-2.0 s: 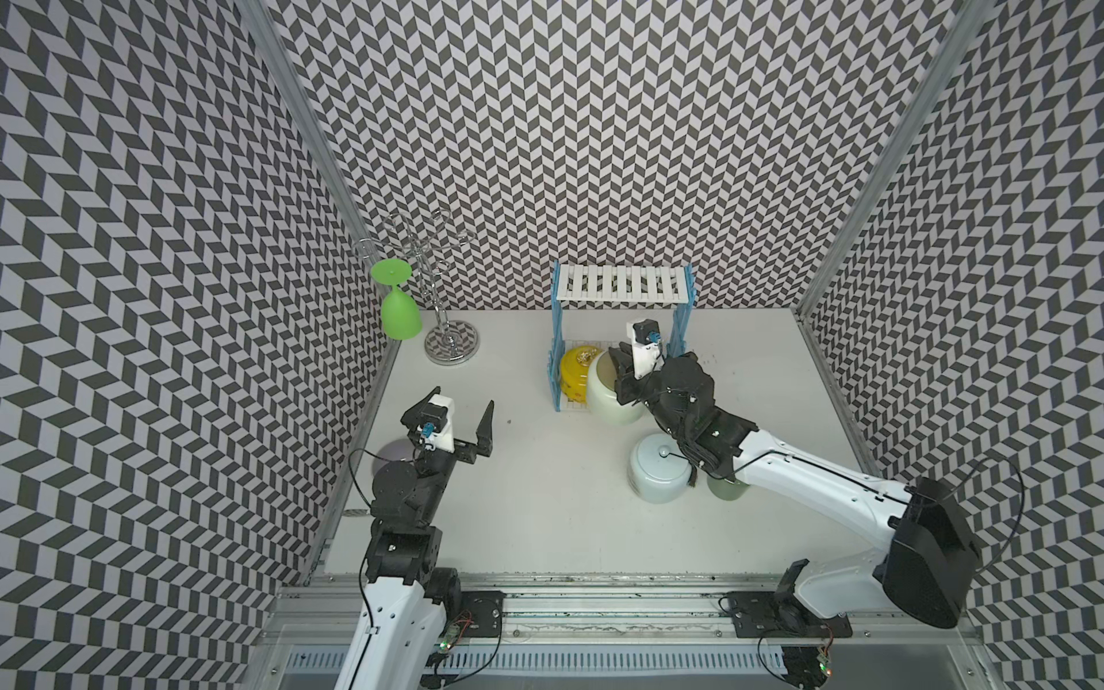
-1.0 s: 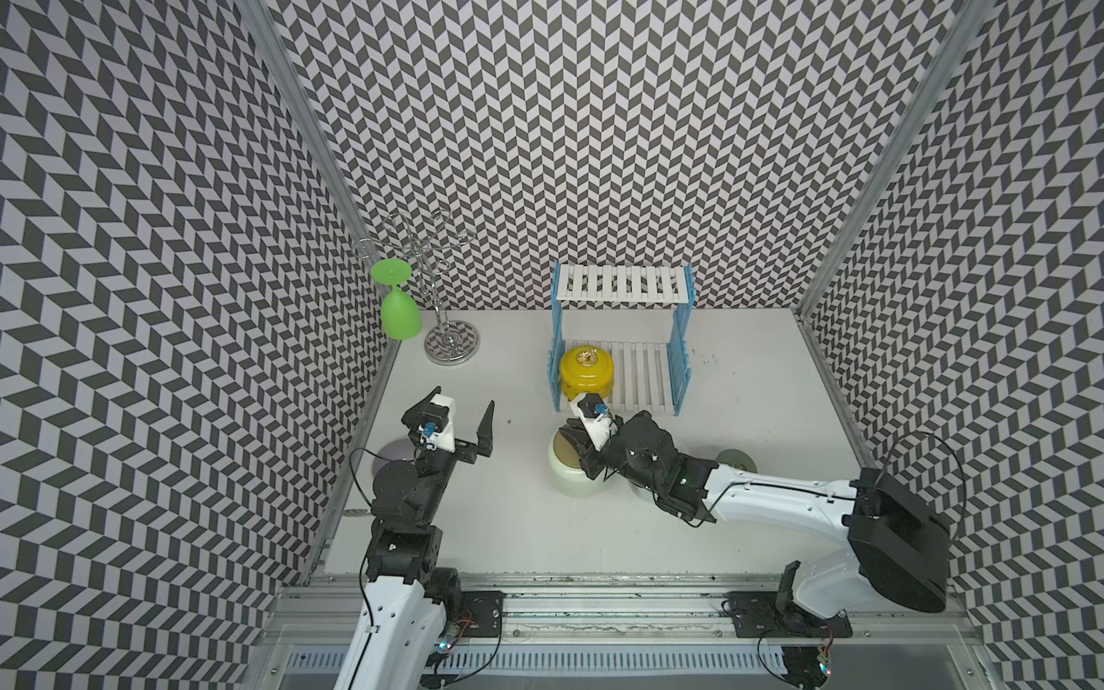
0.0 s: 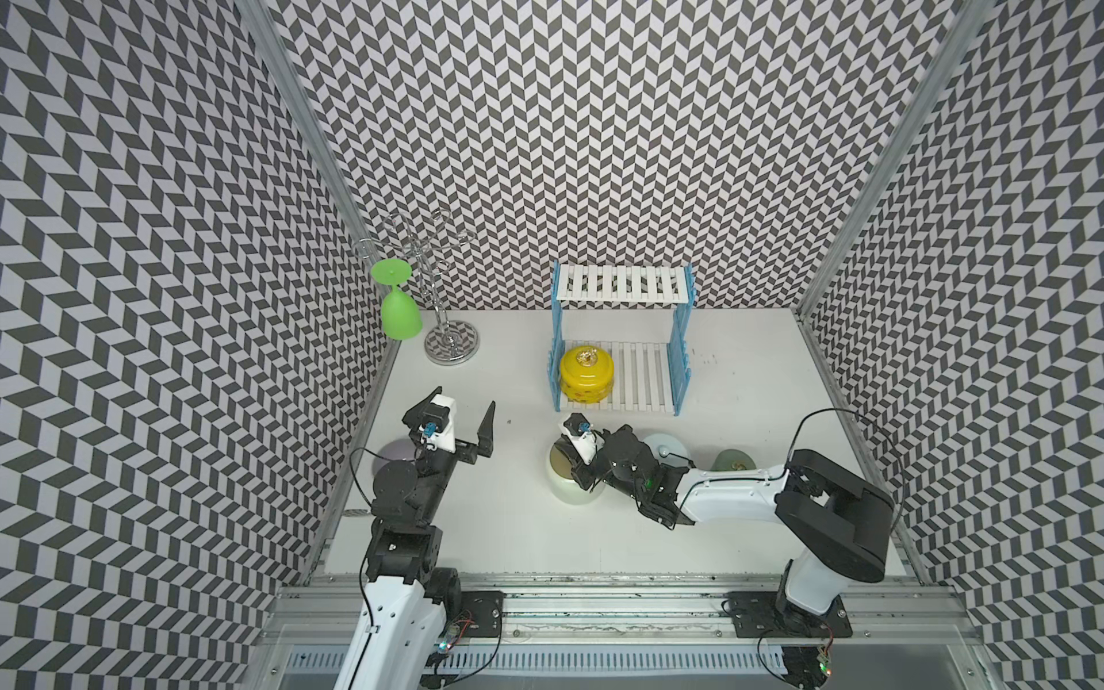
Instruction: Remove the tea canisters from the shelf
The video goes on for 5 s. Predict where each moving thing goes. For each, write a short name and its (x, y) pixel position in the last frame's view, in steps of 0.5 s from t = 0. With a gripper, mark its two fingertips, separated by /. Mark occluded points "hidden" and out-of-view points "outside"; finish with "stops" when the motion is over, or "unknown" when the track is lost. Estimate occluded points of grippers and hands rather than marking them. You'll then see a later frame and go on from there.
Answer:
robot's left gripper: (441, 388)/(492, 402) (433, 387)/(485, 398) (450, 383)/(499, 400) (482, 367)/(524, 396) (526, 345)/(558, 378) (558, 330)/(585, 360) (582, 334)/(602, 357) (588, 343)/(601, 358) (589, 348)/(598, 359) stops
robot's right gripper: (556, 442)/(561, 436) (549, 435)/(566, 418) (556, 419)/(585, 392) (600, 403)/(641, 374) (656, 387)/(703, 365) (679, 406)/(727, 385) (694, 403)/(744, 385) (702, 399)/(754, 383) stops

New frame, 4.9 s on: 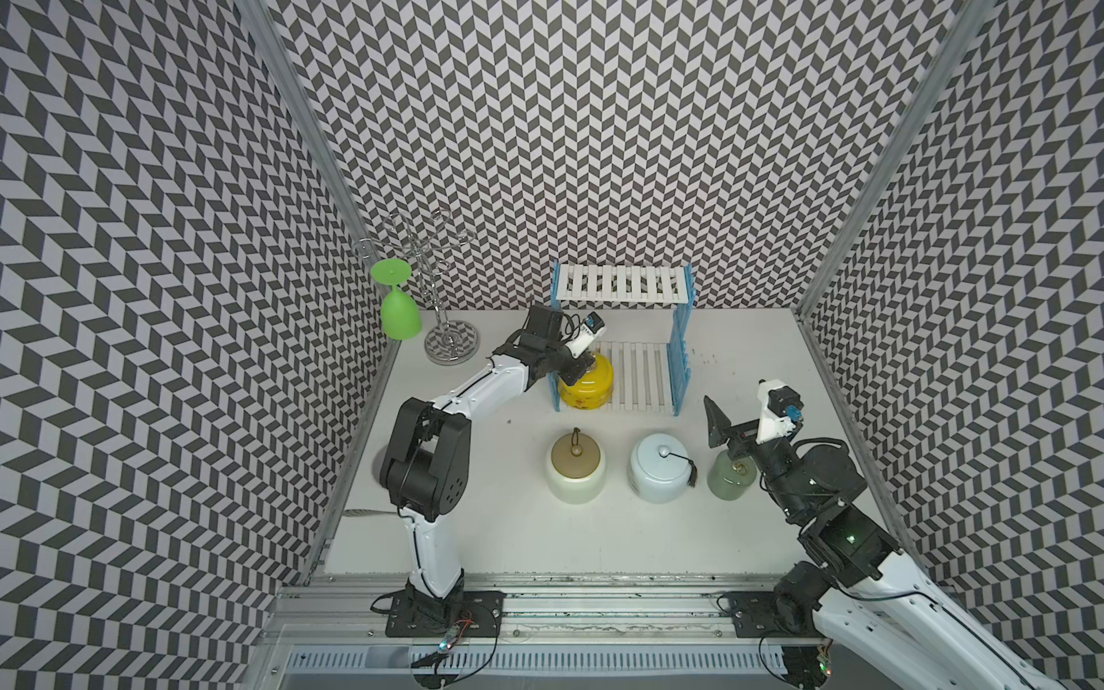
yellow canister: (586, 381) (585, 374) (577, 368) (536, 379) (504, 416) (484, 445) (486, 456) (491, 461) stops
robot's left gripper: (591, 355)/(594, 359) (589, 343)/(592, 347) (577, 340)/(581, 345) (529, 347)/(533, 352) (481, 382)/(486, 386) (482, 420)/(487, 424) (483, 424)/(487, 428) (487, 437)/(492, 440) (490, 439)/(494, 442) (474, 429)/(506, 453) (470, 391)/(511, 414)

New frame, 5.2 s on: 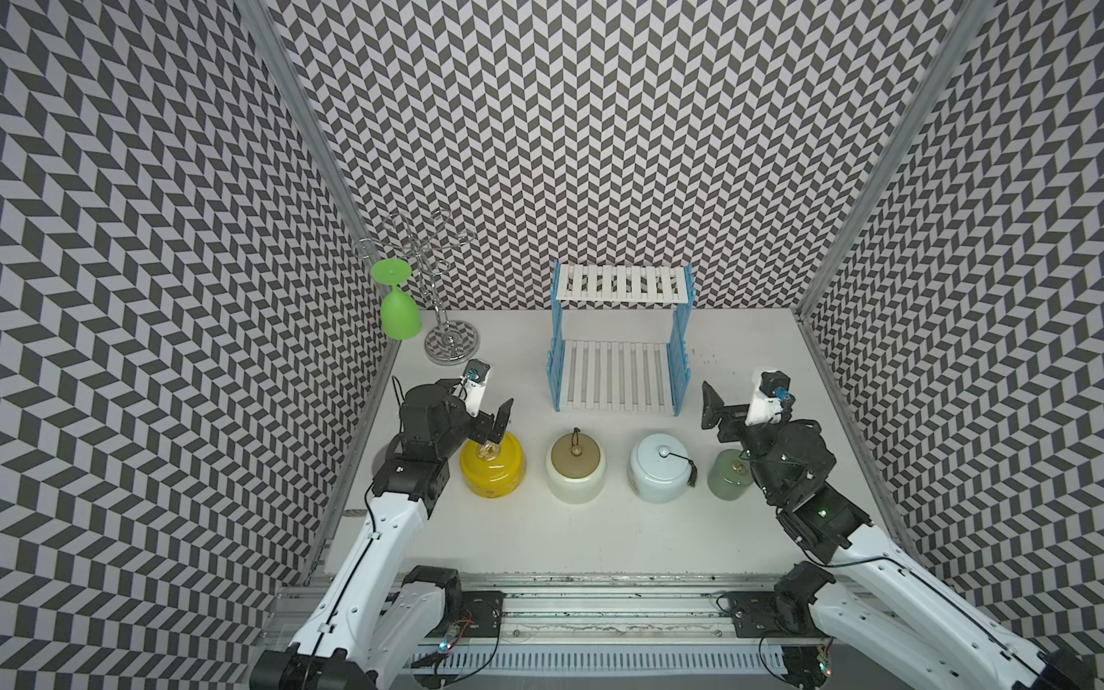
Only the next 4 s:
robot's left gripper: (468, 380)/(510, 401) (465, 386)/(507, 396) (459, 388)/(500, 394) (455, 392)/(498, 398) (448, 392)/(490, 393) stops
robot's right gripper: (707, 382)/(757, 378) (721, 377)/(771, 379) (727, 385)/(774, 390) (732, 390)/(778, 396) (738, 388)/(784, 396) (741, 386)/(787, 394) (747, 383)/(795, 391) (743, 405)/(788, 413) (745, 396)/(792, 404)

